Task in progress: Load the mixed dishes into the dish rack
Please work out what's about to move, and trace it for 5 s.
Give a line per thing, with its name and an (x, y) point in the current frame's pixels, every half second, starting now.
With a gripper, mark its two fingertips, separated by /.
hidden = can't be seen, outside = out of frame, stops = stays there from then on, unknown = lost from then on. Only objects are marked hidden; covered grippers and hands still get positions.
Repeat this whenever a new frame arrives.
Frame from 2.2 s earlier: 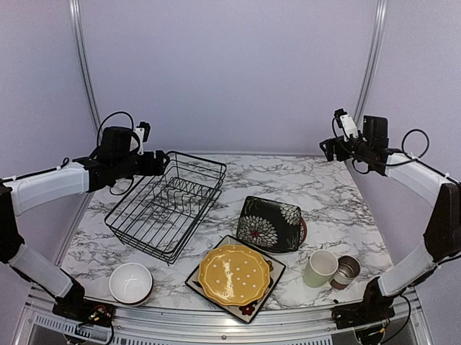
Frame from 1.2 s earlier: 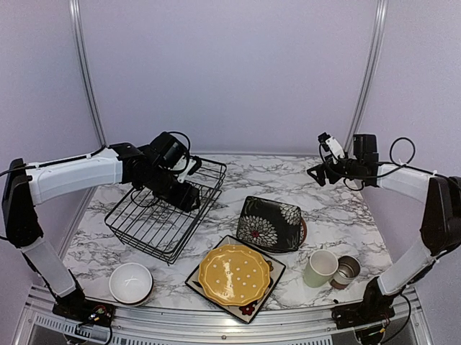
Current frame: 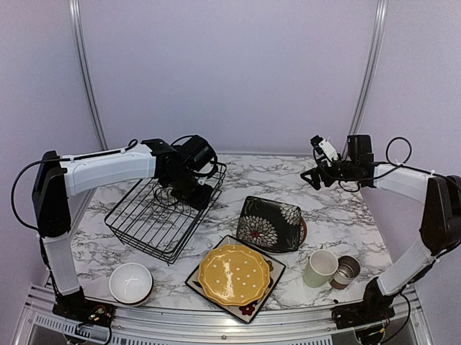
black wire dish rack: (168, 206) (168, 206) (168, 206) (168, 206) (168, 206) (201, 196) (196, 192) (187, 189) stops
robot's left gripper: (199, 204)/(207, 208) (197, 197)/(211, 202) (162, 214)/(176, 225) (166, 236)/(178, 254) (175, 241)/(181, 252) (194, 234)/(195, 234) (205, 212)/(206, 212) (199, 194)/(218, 202) (187, 213)/(196, 231) (203, 218)/(207, 225) (222, 221)/(224, 223)
robot's right gripper: (301, 176)/(317, 162) (300, 176)/(316, 162) (300, 177)/(315, 162) (298, 180)/(313, 166) (298, 181)/(312, 166) (298, 181)/(312, 167) (298, 182)/(312, 167) (298, 183)/(312, 168) stops

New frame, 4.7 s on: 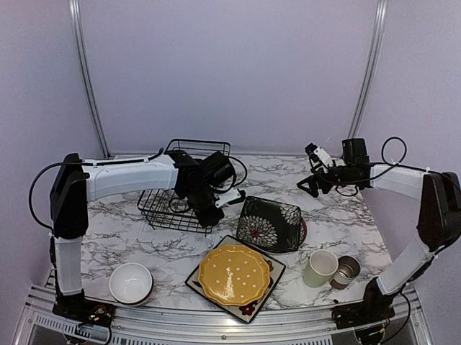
robot's left gripper: (213, 220)/(215, 225) (226, 220)/(228, 222) (227, 217)/(233, 223) (221, 184)/(234, 194) (247, 179)/(261, 182) (251, 200)/(264, 207) (232, 242)/(243, 251) (247, 226)/(265, 231) (242, 203)/(261, 203) (247, 204)/(264, 206) (240, 205)/(257, 208)
robot's right gripper: (297, 185)/(311, 171) (298, 185)/(311, 171) (298, 185)/(311, 171) (299, 184)/(311, 171) (301, 181)/(310, 173) (292, 209)/(299, 197) (288, 221)/(293, 209) (296, 226)/(302, 215) (299, 225)/(305, 215) (296, 225)/(302, 217) (290, 220)/(296, 214)

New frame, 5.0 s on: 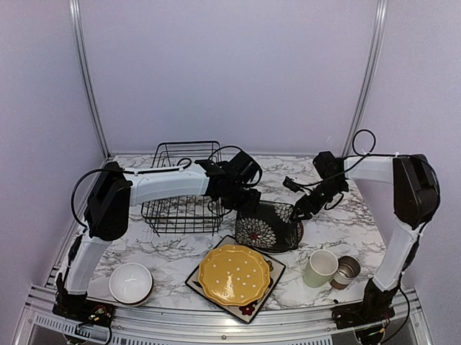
black wire dish rack: (184, 189) (178, 190) stops
robot's left gripper: (240, 205)/(257, 208) (232, 207)/(250, 210) (223, 211)/(241, 214) (228, 220)/(241, 222) (236, 216)/(240, 217) (243, 204)/(245, 204) (250, 200)/(251, 200) (253, 198)/(254, 199) (253, 197)/(258, 199) (246, 193)/(258, 201) (236, 187)/(248, 196)
robot's right gripper: (290, 220)/(296, 214) (287, 218)/(294, 212) (288, 218)/(294, 211) (289, 217)/(296, 210) (290, 218)/(296, 211) (294, 214)/(301, 209) (292, 193)/(297, 188) (277, 208)/(279, 202) (279, 207)/(279, 207) (271, 203)/(271, 202) (263, 196)/(263, 195)

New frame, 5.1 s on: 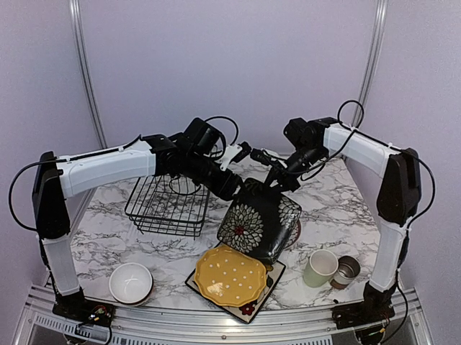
black square floral plate: (259, 221) (258, 216) (256, 209) (250, 214) (246, 180) (247, 158) (249, 157) (249, 162) (253, 162) (252, 161) (244, 164)
robot's left gripper: (236, 188)/(247, 196) (240, 193)/(244, 195) (240, 194)/(243, 196) (234, 200)/(236, 201) (225, 171)/(226, 171) (223, 151)/(224, 150) (227, 154)/(228, 154) (214, 144)/(226, 142) (140, 153)/(160, 151) (132, 174)/(149, 173) (131, 193)/(148, 190)
robot's right gripper: (263, 194)/(263, 193) (262, 190)/(262, 189) (260, 182)/(260, 181) (258, 174)/(259, 168) (275, 148)/(281, 145) (269, 155)/(273, 152) (266, 150)/(267, 150) (267, 152)/(267, 152) (270, 153)/(271, 153) (268, 151)/(269, 151) (254, 161)/(256, 160)

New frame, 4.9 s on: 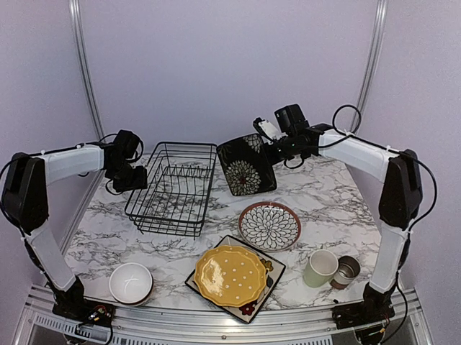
black wire dish rack: (174, 190) (174, 189) (189, 186) stops
black square floral plate: (246, 165) (233, 160) (231, 155) (229, 130) (208, 120) (182, 143) (163, 144) (160, 151) (158, 150) (159, 157) (160, 161)
robot's left gripper: (130, 188)/(147, 186) (136, 201)/(153, 196) (154, 206)/(171, 202) (142, 187)/(160, 183) (129, 181)/(147, 177) (123, 185)/(142, 179) (120, 184)/(138, 178) (116, 182)/(135, 174) (117, 184)/(134, 177) (121, 193)/(138, 186) (121, 193)/(138, 185)
robot's right gripper: (259, 157)/(261, 156) (244, 154)/(246, 153) (242, 148)/(243, 147) (251, 124)/(253, 124) (225, 113)/(227, 112) (194, 139)/(196, 139) (178, 143)/(180, 143) (174, 154)/(176, 154) (170, 156)/(172, 156) (171, 160)/(173, 160) (171, 169)/(173, 169)

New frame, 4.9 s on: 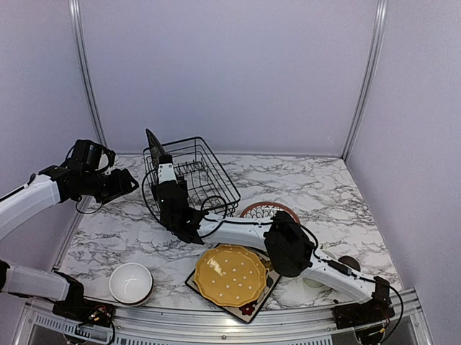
black square floral plate: (160, 162) (161, 160) (160, 161) (162, 162) (161, 160) (160, 157) (163, 169) (166, 181) stops
robot's left gripper: (121, 192)/(138, 185) (121, 194)/(138, 186) (121, 194)/(138, 186) (136, 169)/(150, 162) (135, 182)/(147, 175) (127, 181)/(140, 174) (120, 178)/(133, 169) (120, 183)/(133, 174) (125, 166)/(139, 160) (163, 175)/(177, 178) (170, 189)/(180, 191)
robot's right gripper: (171, 170)/(173, 170) (171, 168)/(173, 168) (172, 171)/(174, 171) (174, 169)/(176, 169) (173, 165)/(175, 164) (174, 161)/(176, 160) (170, 168)/(176, 167) (163, 157)/(176, 155) (153, 132)/(172, 126) (203, 109)/(227, 98) (265, 148)/(282, 139)

